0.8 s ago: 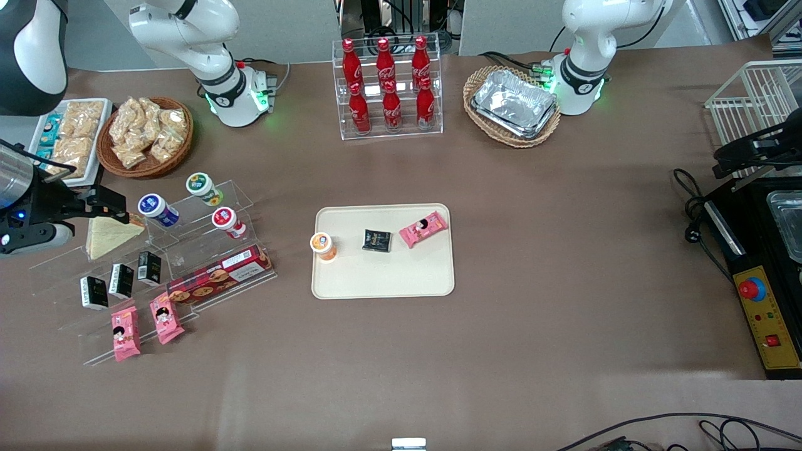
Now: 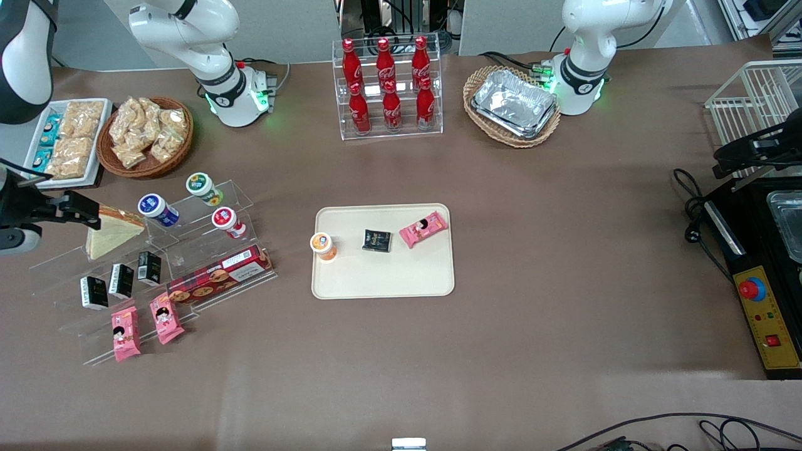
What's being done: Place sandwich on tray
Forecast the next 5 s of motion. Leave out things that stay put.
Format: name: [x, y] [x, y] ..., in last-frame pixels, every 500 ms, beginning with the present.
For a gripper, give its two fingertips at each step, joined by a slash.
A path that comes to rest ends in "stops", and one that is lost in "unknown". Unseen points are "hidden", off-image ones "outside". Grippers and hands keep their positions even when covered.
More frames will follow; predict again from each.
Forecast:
triangular sandwich: [112, 231] [112, 231] [112, 231] [112, 231] [112, 231] [112, 231] [112, 231] [111, 231] [111, 232] [112, 225] [164, 222]
gripper: [46, 233]/[99, 225] [1, 223]/[52, 225] [10, 204]/[47, 226] [29, 191]/[57, 218] [69, 198]/[91, 223] [89, 205]/[109, 229] [100, 205]/[120, 229] [108, 210]/[123, 227] [112, 215]/[121, 224] [113, 210]/[118, 215] [141, 202]/[146, 209]

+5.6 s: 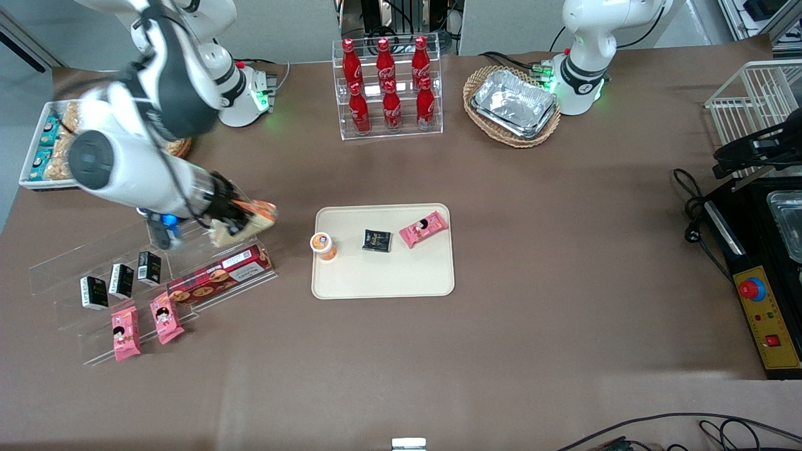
triangular sandwich: [242, 222] [309, 247] [348, 271] [361, 276] [366, 276] stops
gripper: [246, 208]/[250, 216] [324, 240]/[326, 248] [363, 263]/[364, 270] [374, 271]/[375, 278] [378, 270]/[379, 277] [379, 259]/[382, 285] [378, 253]/[382, 285] [366, 238]/[373, 272] [328, 222]/[348, 253] [241, 205]/[277, 224] [157, 217]/[202, 218]

